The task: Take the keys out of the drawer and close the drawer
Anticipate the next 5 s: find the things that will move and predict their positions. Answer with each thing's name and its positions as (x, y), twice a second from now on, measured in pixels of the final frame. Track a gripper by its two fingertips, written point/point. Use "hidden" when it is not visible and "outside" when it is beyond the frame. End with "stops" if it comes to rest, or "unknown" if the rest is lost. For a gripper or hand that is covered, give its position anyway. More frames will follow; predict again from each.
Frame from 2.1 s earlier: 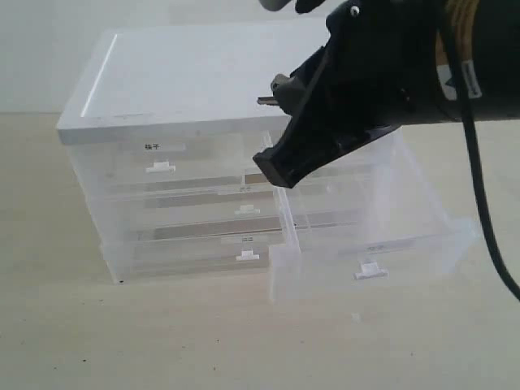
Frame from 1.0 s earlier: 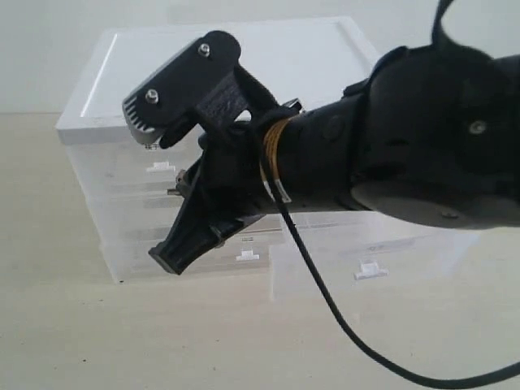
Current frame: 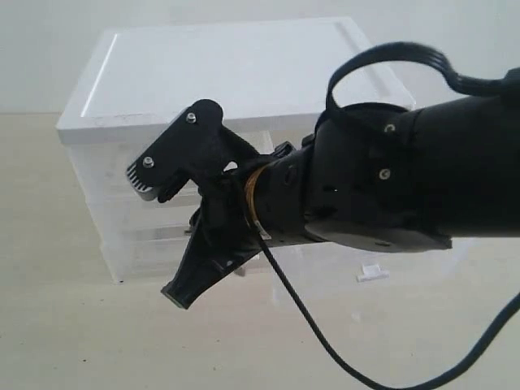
bunch of keys with blue fob: (226, 241) (229, 238) (231, 250) (225, 308) (221, 328) (221, 328) hidden (221, 328) stops
small clear plastic drawer: (362, 216) (363, 216) (365, 215) (367, 215) (369, 214) (369, 214) (368, 213) (362, 208) (343, 190) (339, 181) (338, 179)
robot's left gripper: outside outside outside outside outside (154, 253)/(154, 259) (368, 378)/(369, 385) (342, 285)/(343, 289) (321, 211)/(324, 216) (344, 185)/(347, 189) (340, 271)/(343, 276)
robot's right gripper: (200, 229)/(204, 224) (204, 221)/(207, 216) (206, 218)/(209, 213) (196, 234)/(218, 196) (215, 118)/(218, 115) (368, 4)/(368, 3) (389, 11)/(389, 11) (399, 18)/(400, 17) (399, 18)/(400, 17) (399, 18)/(400, 17) (399, 26)/(399, 25)

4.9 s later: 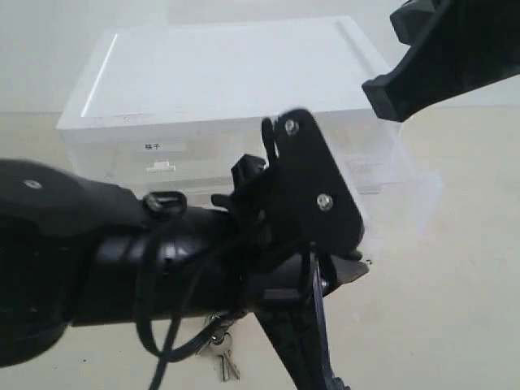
small clear plastic drawer: (339, 181) (334, 171) (329, 162) (324, 154) (319, 145) (316, 139) (315, 137) stops
robot's left gripper: (362, 261)/(364, 266) (309, 235)/(311, 239) (301, 178)/(303, 182) (282, 156)/(284, 159) (303, 176)/(306, 179) (281, 152)/(284, 155) (283, 163)/(286, 166) (284, 188)/(287, 191) (270, 169)/(273, 171) (288, 193)/(291, 197) outside
robot's right gripper: (400, 18)/(400, 18) (393, 28)/(393, 28) (392, 28)/(392, 27) (391, 27)/(391, 27) (391, 27)/(391, 26) (392, 25)/(392, 25) (392, 25)/(392, 25) (392, 25)/(392, 25) (393, 26)/(394, 26) (407, 14)/(408, 13) outside

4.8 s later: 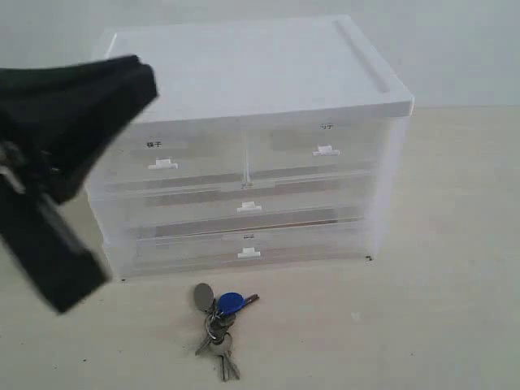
robot's left gripper: (151, 79)/(156, 83) outside outside outside outside outside outside stops

